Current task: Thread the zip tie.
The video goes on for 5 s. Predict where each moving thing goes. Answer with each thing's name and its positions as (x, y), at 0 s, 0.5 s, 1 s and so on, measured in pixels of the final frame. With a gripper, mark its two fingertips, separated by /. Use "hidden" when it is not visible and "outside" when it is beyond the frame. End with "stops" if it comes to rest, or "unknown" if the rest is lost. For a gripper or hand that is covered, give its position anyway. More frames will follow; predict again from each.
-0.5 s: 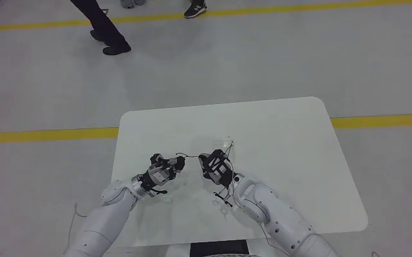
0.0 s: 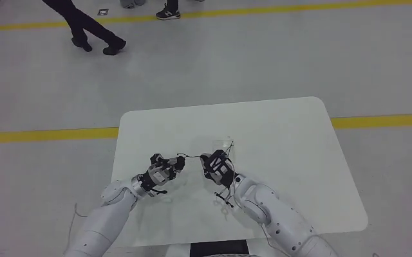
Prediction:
black zip tie: (189, 156) (189, 156) (190, 157) (193, 158) (196, 159) (198, 159) (189, 162) (186, 163) stops
robot's right gripper: (200, 157)/(200, 157) (200, 157)/(201, 157) (202, 158)/(202, 158) (205, 159)/(205, 159) (209, 161)/(210, 160) (211, 161)/(211, 160) (212, 158)/(213, 158) (216, 156)/(216, 156) (205, 166)/(227, 149) (206, 168)/(234, 145) (209, 168)/(239, 143)

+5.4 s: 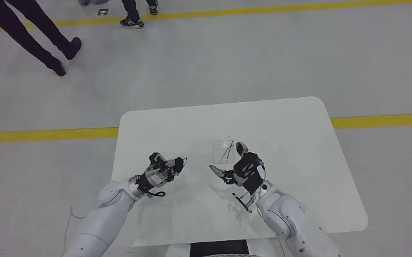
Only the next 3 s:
black zip tie: (185, 164) (178, 169) (171, 175) stops
robot's left gripper: (183, 161)/(183, 161) (173, 168)/(173, 168) (166, 174)/(166, 174) stops

